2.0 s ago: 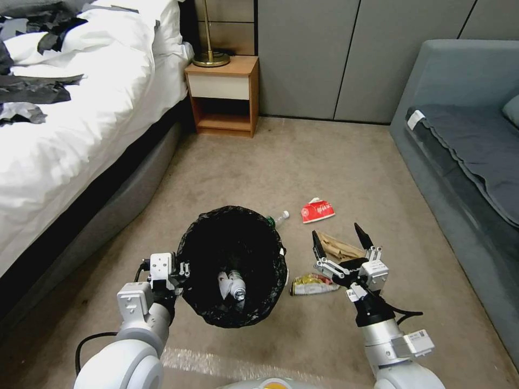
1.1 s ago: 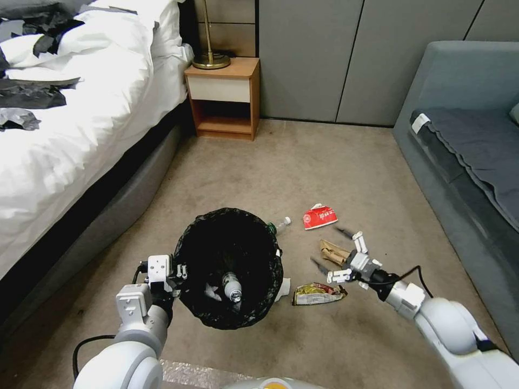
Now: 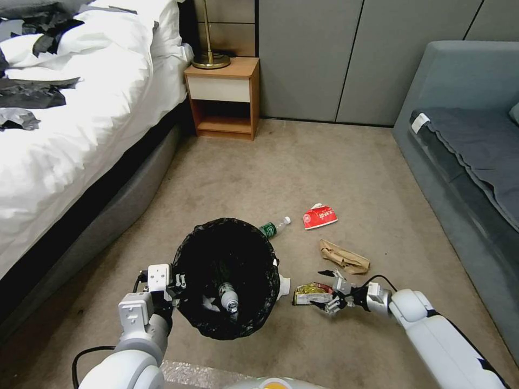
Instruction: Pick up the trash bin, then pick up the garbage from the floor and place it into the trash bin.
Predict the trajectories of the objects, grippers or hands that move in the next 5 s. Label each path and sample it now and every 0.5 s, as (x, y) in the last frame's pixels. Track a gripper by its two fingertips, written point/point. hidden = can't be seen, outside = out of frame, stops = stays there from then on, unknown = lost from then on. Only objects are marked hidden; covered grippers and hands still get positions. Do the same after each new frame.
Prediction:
black-lined trash bin: (226, 279) (226, 280) (227, 279) (228, 278) (232, 277) (236, 277) (238, 275) (238, 272) (235, 270) (231, 276) (227, 273)
gold and silver foil wrapper: (319, 294) (318, 295) (316, 298) (315, 294) (298, 254) (254, 223) (226, 248) (228, 263) (226, 282) (222, 288) (220, 284)
robot's left gripper: (180, 263)/(180, 263) (180, 264)/(180, 264) (180, 265)/(181, 265) (182, 264)/(182, 264) (187, 261)/(187, 261) (191, 261)/(191, 261) (194, 258)/(194, 258) (193, 255)/(193, 255) (190, 253)/(191, 253) (185, 258)/(185, 258) (178, 254)/(178, 254)
robot's right gripper: (320, 273)/(312, 302) (311, 281)/(304, 306) (314, 289)/(310, 299) (314, 296)/(314, 296) (305, 244)/(305, 244) (248, 217)/(248, 217) (225, 249)/(225, 250) (238, 253)/(234, 259) (250, 241)/(234, 266) (315, 163)/(274, 194) (397, 203)/(348, 214)

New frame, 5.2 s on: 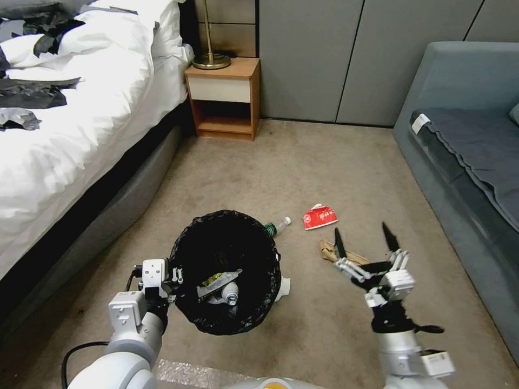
black-lined trash bin: (225, 272) (225, 274) (225, 273) (225, 273) (224, 276) (222, 277) (222, 279) (223, 280) (224, 281) stops
brown paper bag: (345, 257) (346, 264) (350, 278) (352, 288) (352, 288) (352, 288) (352, 288) (352, 287) (351, 287) (350, 286) (325, 262)
crumpled white tissue: (272, 288) (272, 296) (272, 313) (272, 325) stops
robot's left gripper: (178, 255)/(178, 255) (178, 257)/(178, 257) (177, 255)/(177, 255) (178, 255)/(178, 255) (177, 260)/(177, 260) (175, 261)/(175, 261) (176, 264)/(176, 264) stops
robot's right gripper: (384, 222)/(339, 229) (381, 229)/(337, 236) (383, 223)/(338, 231) (387, 214)/(343, 225) (366, 226)/(339, 245) (355, 252)/(335, 269) (354, 268)/(335, 286) (354, 274)/(336, 292) (349, 279)/(335, 293) (344, 280)/(340, 284) (343, 272)/(343, 272)

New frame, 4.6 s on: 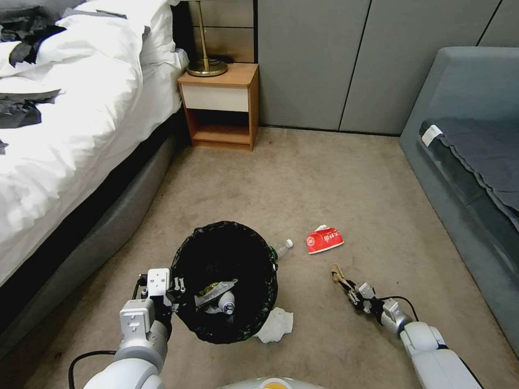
gold and silver foil wrapper: (216, 292) (218, 292) (221, 293) (221, 293) (222, 292) (223, 289) (222, 290) (221, 290) (220, 287) (221, 283) (221, 282)
brown paper bag: (350, 286) (318, 256) (286, 226) (255, 236) (229, 255) (230, 264) (237, 269) (234, 289) (234, 285) stops
robot's right gripper: (343, 281)/(341, 283) (342, 265)/(342, 265) (288, 215)/(288, 215) (235, 244)/(235, 244) (221, 256)/(217, 261) (233, 254)/(214, 278) (252, 229)/(223, 265) (309, 167)/(267, 202) (304, 173)/(263, 205) (413, 182)/(360, 190) (402, 212)/(354, 217)

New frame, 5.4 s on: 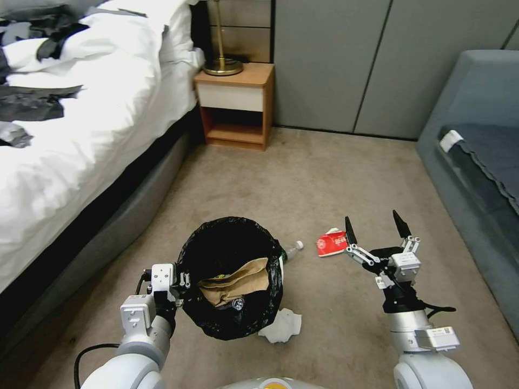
crumpled white tissue: (281, 326) (305, 330) (323, 336) (323, 336) (323, 336) (323, 336) (319, 339) (310, 298) (299, 247) (285, 211) (255, 237)
yellow snack wrapper: hidden (275, 294) (292, 297) stops
robot's right gripper: (393, 213)/(347, 219) (390, 212)/(345, 220) (358, 227)/(320, 244) (323, 285)/(301, 314) (325, 316)/(308, 346) (328, 312)/(311, 340) (322, 329)/(311, 347) (318, 337)/(316, 340) (311, 301)/(311, 301) (289, 203)/(289, 203) (252, 239)/(252, 239)

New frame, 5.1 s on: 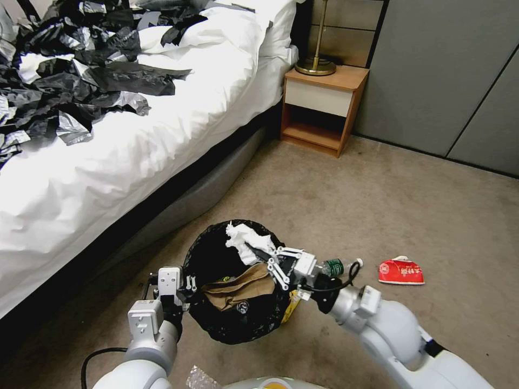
crumpled white tissue: (249, 242) (244, 259) (241, 270) (239, 281) (234, 287) (231, 284) stops
yellow snack wrapper: (292, 297) (292, 297) (292, 297) (292, 297) (292, 297) (292, 297) (300, 298) (313, 301) stops
robot's right gripper: (248, 244)/(248, 244) (244, 260)/(244, 261) (249, 254)/(235, 274) (256, 248)/(233, 284) (283, 196)/(250, 231) (397, 193)/(347, 209) (380, 221)/(338, 232) (373, 214)/(334, 224) (345, 241)/(314, 252) (338, 282)/(311, 291) (332, 299)/(306, 306)

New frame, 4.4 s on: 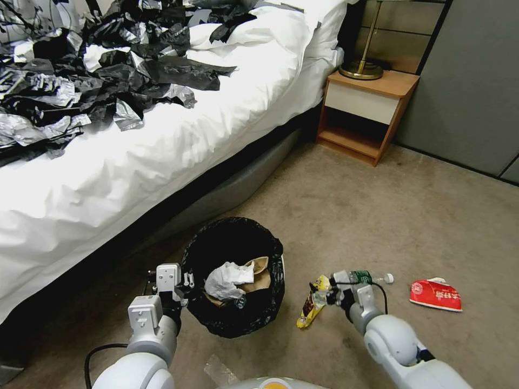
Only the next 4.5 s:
black-lined trash bin: (233, 277) (233, 279) (234, 280) (234, 279) (235, 278) (239, 282) (242, 286) stops
brown paper bag: (238, 280) (239, 282) (240, 283) (240, 282) (242, 281) (245, 286) stops
crumpled white tissue: (228, 280) (229, 282) (230, 283) (230, 282) (231, 281) (234, 285) stops
yellow snack wrapper: (315, 302) (315, 302) (315, 303) (317, 303) (320, 287) (304, 224) (261, 237) (242, 262) (241, 277) (246, 284)
robot's left gripper: (188, 261)/(188, 261) (190, 261)/(190, 261) (189, 264)/(189, 263) (189, 262)/(189, 262) (190, 261)/(190, 261) (195, 265)/(195, 265) (198, 268)/(198, 268) (199, 267)/(199, 267) stops
robot's right gripper: (338, 275)/(311, 284) (334, 299)/(307, 306) (320, 292)/(301, 297) (318, 295)/(313, 296) (322, 292)/(321, 292) (297, 186)/(297, 186) (243, 226)/(243, 226) (228, 244)/(228, 245) (226, 268)/(226, 269) (238, 268)/(230, 279)

